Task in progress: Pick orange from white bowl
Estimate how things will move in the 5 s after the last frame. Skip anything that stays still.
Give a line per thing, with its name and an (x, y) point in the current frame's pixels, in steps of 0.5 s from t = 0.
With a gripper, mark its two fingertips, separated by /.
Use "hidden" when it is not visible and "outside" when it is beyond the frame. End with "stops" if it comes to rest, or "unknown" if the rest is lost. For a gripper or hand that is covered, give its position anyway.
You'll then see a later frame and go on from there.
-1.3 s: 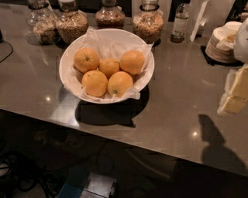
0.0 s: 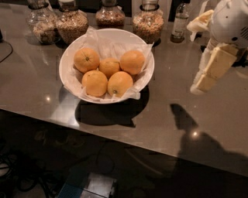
robot gripper: (196, 92)/(188, 27) (177, 82)/(169, 23) (162, 73)/(153, 16) (152, 69)/(142, 13) (149, 73)/(141, 18) (137, 73)/(130, 27) (125, 74)/(120, 37) (121, 67)/(118, 44) (119, 70)/(118, 45) (119, 74)/(118, 46) (121, 71)/(120, 48)

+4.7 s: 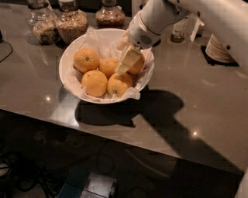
orange: (132, 62) (132, 62) (132, 62) (132, 62) (132, 62) (132, 63) (132, 63) (141, 53) (150, 39) (161, 41) (171, 44)
robot gripper: (119, 73)/(118, 47) (124, 70)/(121, 46) (131, 68)/(126, 39) (133, 73)/(126, 46) (134, 79)/(126, 53) (133, 81)/(128, 56) (134, 80)/(129, 56) (141, 69)/(135, 45) (150, 56)/(143, 31) (159, 63)/(148, 30) (168, 70)/(153, 29)

